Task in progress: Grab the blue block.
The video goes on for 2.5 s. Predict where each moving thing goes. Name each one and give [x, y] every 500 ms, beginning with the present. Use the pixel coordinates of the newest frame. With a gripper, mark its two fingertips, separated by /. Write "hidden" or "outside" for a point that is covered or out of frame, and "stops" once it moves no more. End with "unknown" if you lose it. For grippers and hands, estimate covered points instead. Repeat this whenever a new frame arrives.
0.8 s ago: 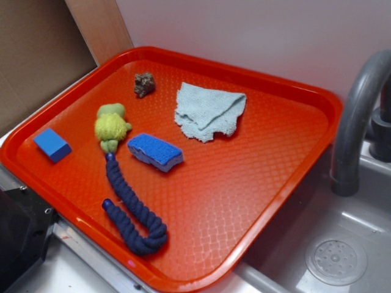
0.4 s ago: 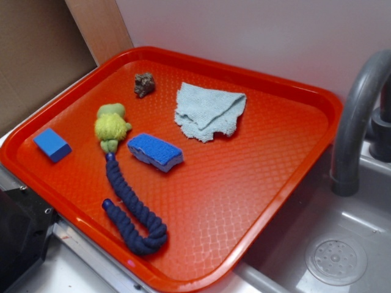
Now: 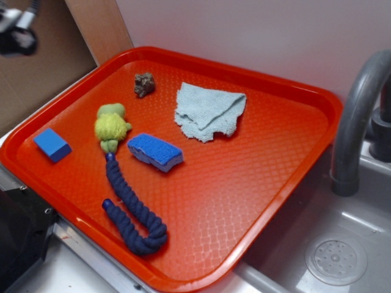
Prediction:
blue block: [53, 145] [53, 145] [53, 145] [59, 143] [68, 114] [78, 78]
robot's right gripper: outside/[21, 49] [3, 103]/[55, 89] [20, 136]/[65, 119] [45, 145]/[83, 130] [48, 140]/[78, 132] [75, 75]/[105, 82]

